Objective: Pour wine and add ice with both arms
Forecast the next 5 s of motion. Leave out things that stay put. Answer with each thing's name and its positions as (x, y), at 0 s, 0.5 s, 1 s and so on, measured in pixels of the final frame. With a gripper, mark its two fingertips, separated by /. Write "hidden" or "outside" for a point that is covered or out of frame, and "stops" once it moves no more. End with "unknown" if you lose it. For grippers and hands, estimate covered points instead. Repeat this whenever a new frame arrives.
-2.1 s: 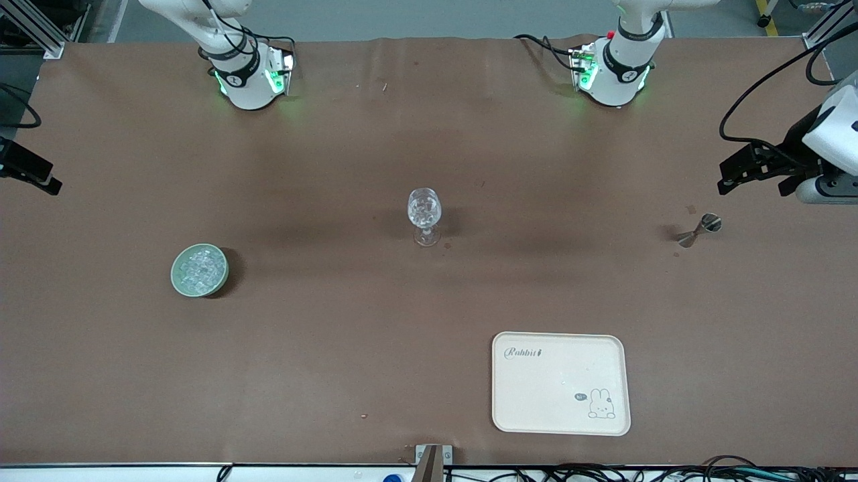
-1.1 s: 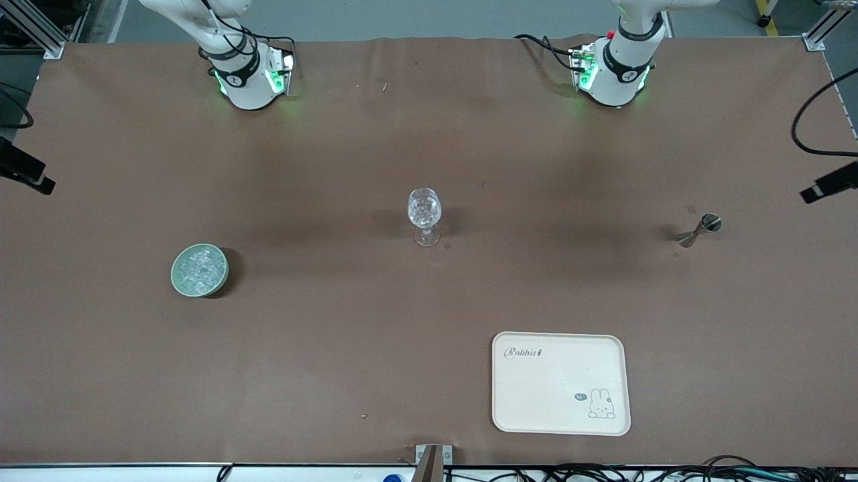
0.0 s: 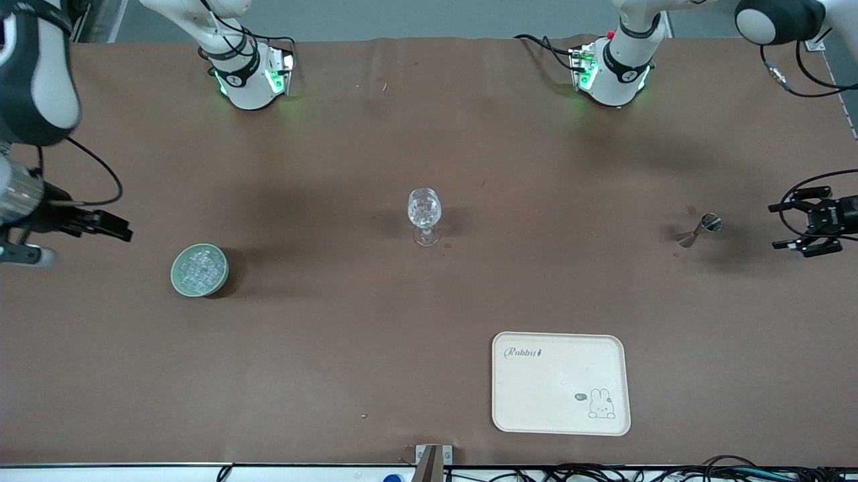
robot's left gripper: (775, 244)/(771, 211) (737, 243)/(733, 211) (712, 248)/(704, 219) (700, 246)/(691, 218) (697, 247)/(687, 220) (696, 248)/(686, 221) (695, 249)/(685, 223) (695, 246)/(688, 227) (695, 244)/(691, 234) (702, 238)/(699, 230) (706, 229)/(703, 222)
robot's right gripper: (80, 231)/(126, 236) (149, 260)/(186, 263) (177, 264)/(207, 265) (190, 258)/(207, 259) (193, 260)/(207, 261) (195, 260)/(205, 261) (170, 259)/(181, 259) (98, 250)/(110, 252) (51, 205)/(66, 207) (30, 169)/(45, 171) (29, 164)/(44, 166)

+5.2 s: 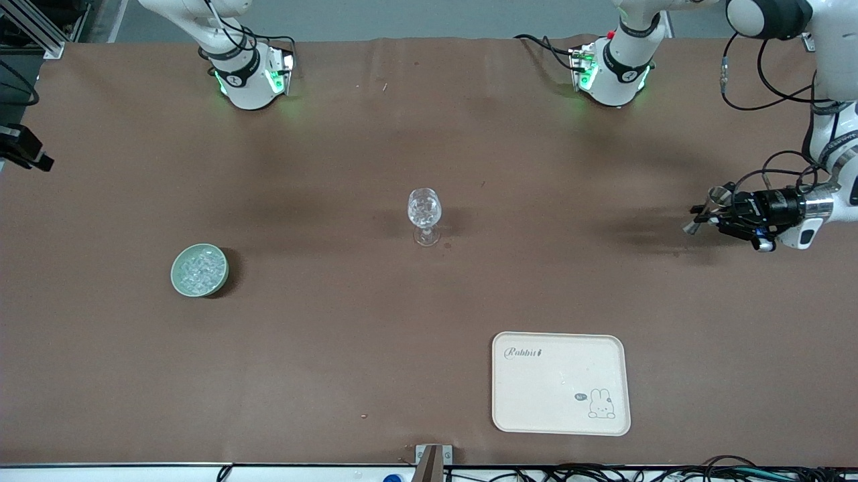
steel jigger: (705, 210) (685, 183) (623, 180) (551, 185) (497, 192) (455, 199) (450, 201) (446, 204) stops
robot's left gripper: (696, 219)/(693, 211) (673, 188)/(672, 180) (616, 187)/(617, 178) (534, 195)/(536, 187) (474, 205)/(476, 197) (454, 212)/(455, 204) (450, 220)/(452, 213) stops
robot's right gripper: (35, 164)/(50, 166) (65, 166)/(81, 168) (64, 166)/(80, 168) (65, 165)/(80, 167) (65, 165)/(80, 167) (66, 164)/(81, 166) (66, 164)/(82, 165) stops

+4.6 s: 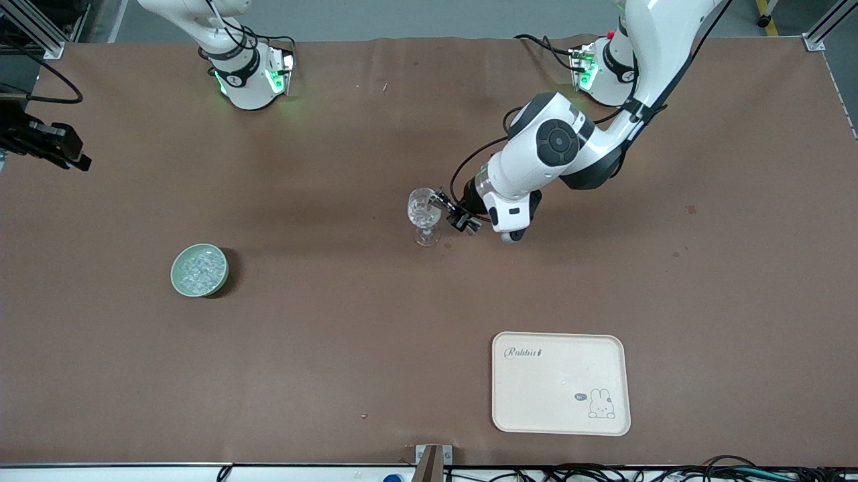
steel jigger: (444, 205) (443, 205) (474, 205) (555, 230) (634, 240) (671, 235) (682, 234) (688, 235) stops
robot's left gripper: (450, 219)/(454, 212) (449, 220)/(452, 213) (473, 219)/(476, 211) (542, 243)/(543, 234) (628, 248)/(627, 240) (663, 242)/(661, 235) (671, 243)/(669, 236) (676, 242)/(674, 235) (705, 248)/(694, 224) (727, 247)/(716, 220) (767, 257)/(775, 231)
robot's right gripper: (72, 164)/(88, 166) (73, 164)/(89, 166) (119, 161)/(135, 163) (245, 139)/(260, 141) (353, 147)/(366, 150) (409, 163)/(421, 166) (418, 176)/(430, 179) (415, 185)/(427, 188) (415, 188)/(427, 191) stops

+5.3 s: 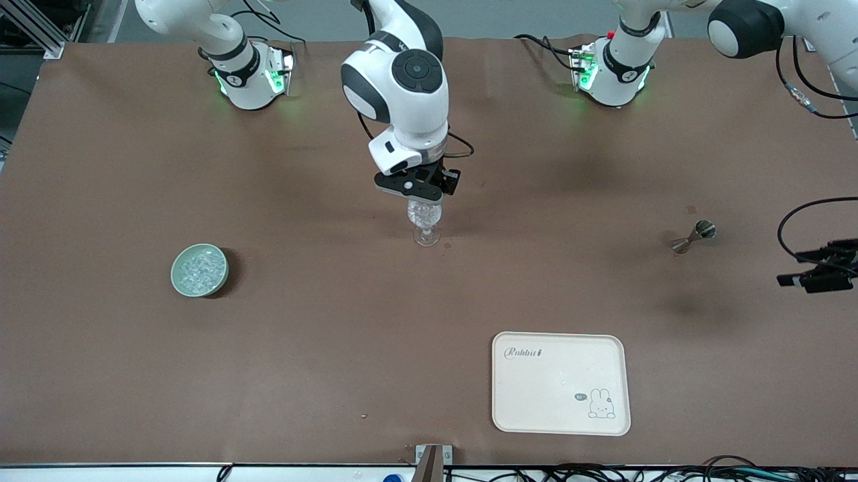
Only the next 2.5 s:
robot's left gripper: (779, 280)/(795, 258) (788, 297)/(816, 282) (770, 251)/(820, 247) (744, 183)/(797, 185) (745, 175)/(805, 178) (726, 172)/(784, 174)
robot's right gripper: (411, 189)/(439, 196) (400, 191)/(440, 202) (313, 187)/(359, 201) (188, 212)/(237, 230) (43, 223)/(100, 234) outside/(58, 201)

